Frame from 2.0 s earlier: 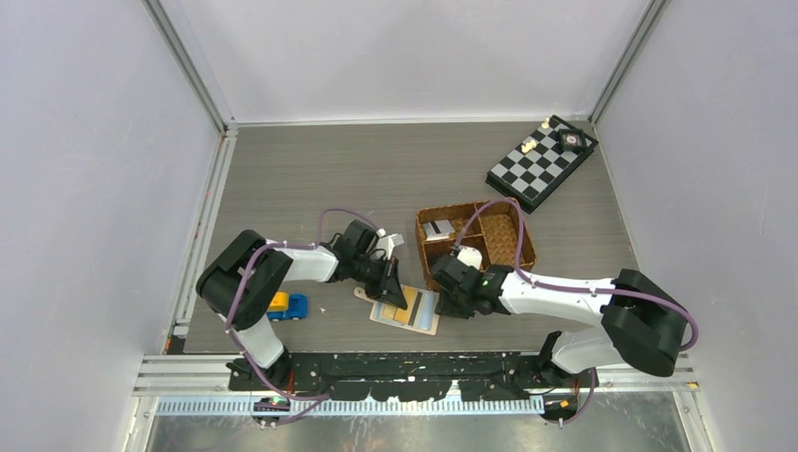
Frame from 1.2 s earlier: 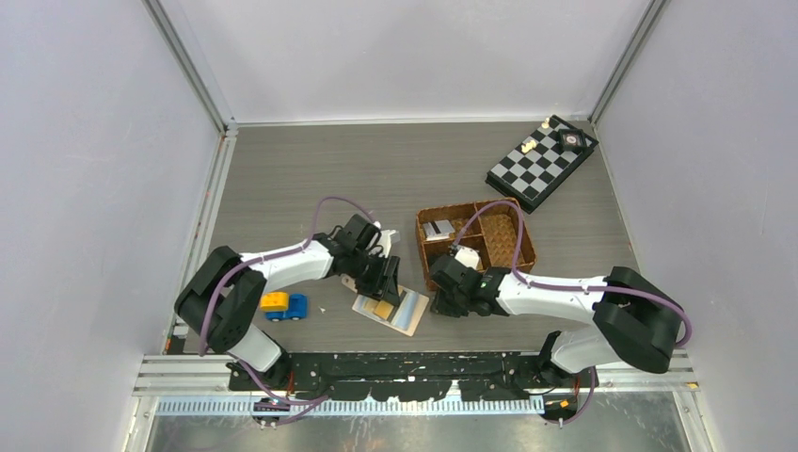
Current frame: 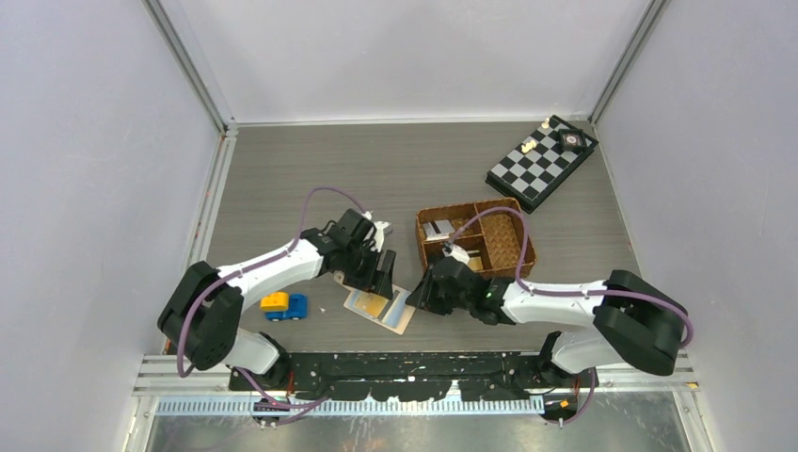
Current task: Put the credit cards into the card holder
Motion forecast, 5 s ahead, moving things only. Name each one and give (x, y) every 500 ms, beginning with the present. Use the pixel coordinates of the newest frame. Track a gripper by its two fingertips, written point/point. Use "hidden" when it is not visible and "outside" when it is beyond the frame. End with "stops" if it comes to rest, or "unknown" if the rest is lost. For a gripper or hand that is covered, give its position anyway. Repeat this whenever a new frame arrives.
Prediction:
orange credit card with black stripe: (375, 301) (375, 301) (375, 301) (380, 304) (384, 307) (388, 309) (391, 308) (394, 307) stops
robot's left gripper: (371, 290)/(392, 296) (370, 293)/(390, 298) (374, 296)/(392, 300) (378, 304)/(395, 306) (383, 310)/(400, 312) (381, 301)/(399, 304) (381, 299)/(399, 303) (389, 298)/(406, 300) (386, 287)/(407, 291) (353, 285)/(375, 286) (352, 293)/(371, 294)
robot's right gripper: (407, 301)/(415, 303) (404, 299)/(411, 301) (407, 307)/(414, 309) (409, 307)/(414, 309) (409, 307)/(414, 309) (410, 307)/(418, 309) (412, 305)/(422, 308) (413, 305)/(423, 308) (418, 294)/(430, 298) (413, 299)/(422, 302) (410, 298)/(418, 301)

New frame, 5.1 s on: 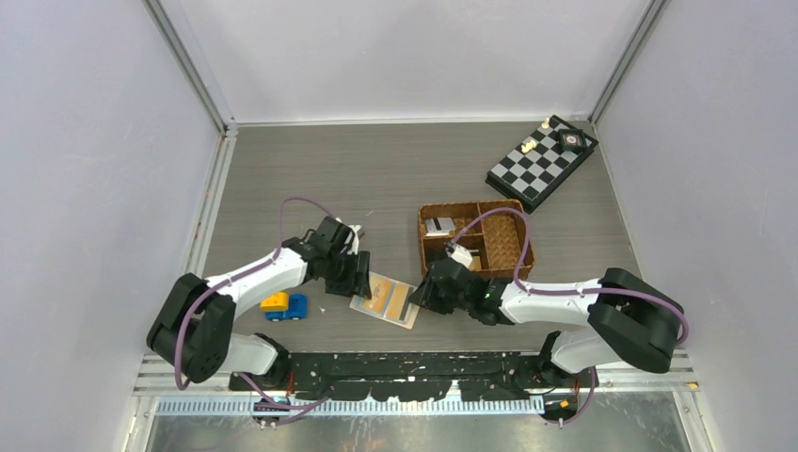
robot's left gripper: (352, 294)/(370, 295) (361, 300)/(374, 301) (370, 305)/(382, 305) (369, 303)/(382, 303) (349, 298)/(368, 297) (334, 292)/(358, 290) (324, 250)/(359, 253) (312, 255)/(348, 262) stops
robot's right gripper: (410, 299)/(417, 301) (410, 299)/(414, 300) (405, 293)/(410, 294) (395, 293)/(406, 296) (382, 292)/(394, 294) (383, 279)/(399, 279) (423, 236)/(451, 229) (428, 237)/(450, 222) (415, 242)/(433, 226) stops

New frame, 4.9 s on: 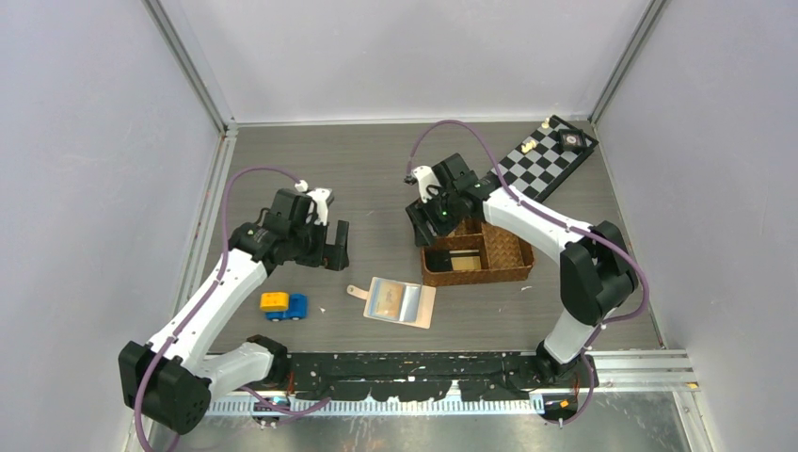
orange credit card with black stripe: hidden hidden hidden hidden hidden hidden hidden (436, 235) (440, 227) (444, 208) (425, 202)
robot's left gripper: (313, 256)/(348, 262) (313, 256)/(348, 262) (313, 256)/(348, 262) (313, 256)/(348, 262) (314, 256)/(349, 262) (315, 256)/(349, 263) (315, 256)/(350, 263) (315, 257)/(350, 264) (317, 257)/(350, 262) (361, 229)/(385, 225) (405, 212)/(419, 207)
robot's right gripper: (417, 244)/(433, 231) (424, 241)/(430, 235) (427, 237)/(428, 237) (436, 231)/(436, 231) (456, 213)/(462, 214) (451, 227)/(460, 232) (447, 232)/(455, 237) (451, 231)/(452, 232) (456, 212)/(456, 212) (458, 213)/(458, 213) (447, 204)/(447, 204)

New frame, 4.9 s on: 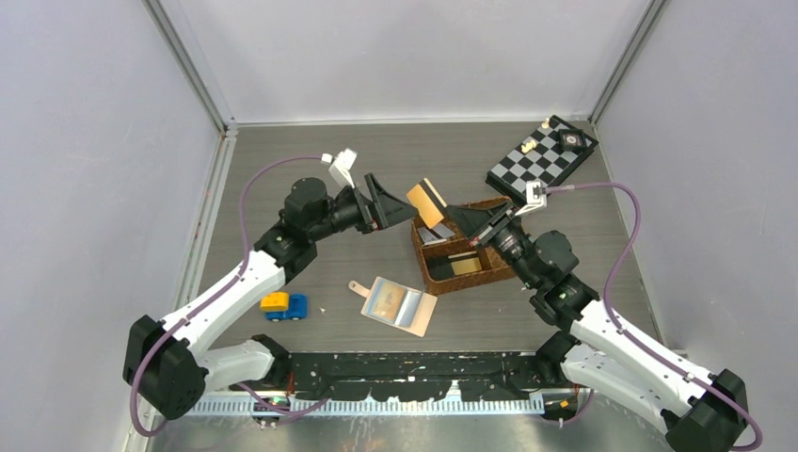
orange credit card with black stripe: (426, 202) (420, 200) (417, 229) (413, 259) (412, 262) (420, 269) (415, 288) (407, 305) (409, 308) (412, 312) (414, 316)
robot's left gripper: (401, 214)/(417, 209) (414, 202)/(416, 200) (414, 222)/(414, 222) (410, 257)/(410, 257) (409, 259)/(409, 259) (394, 262)/(406, 267) (357, 281)/(378, 283) (356, 288)/(376, 290) (361, 289)/(379, 292) (363, 293)/(380, 297) (373, 294)/(387, 301)
robot's right gripper: (448, 207)/(448, 207) (442, 205)/(442, 205) (441, 215)/(453, 217) (419, 246)/(425, 246) (417, 259)/(418, 259) (424, 266)/(424, 266) (420, 295)/(420, 295) (412, 302)/(412, 302) (411, 300)/(411, 300) (413, 306)/(413, 306) (416, 311)/(416, 311)

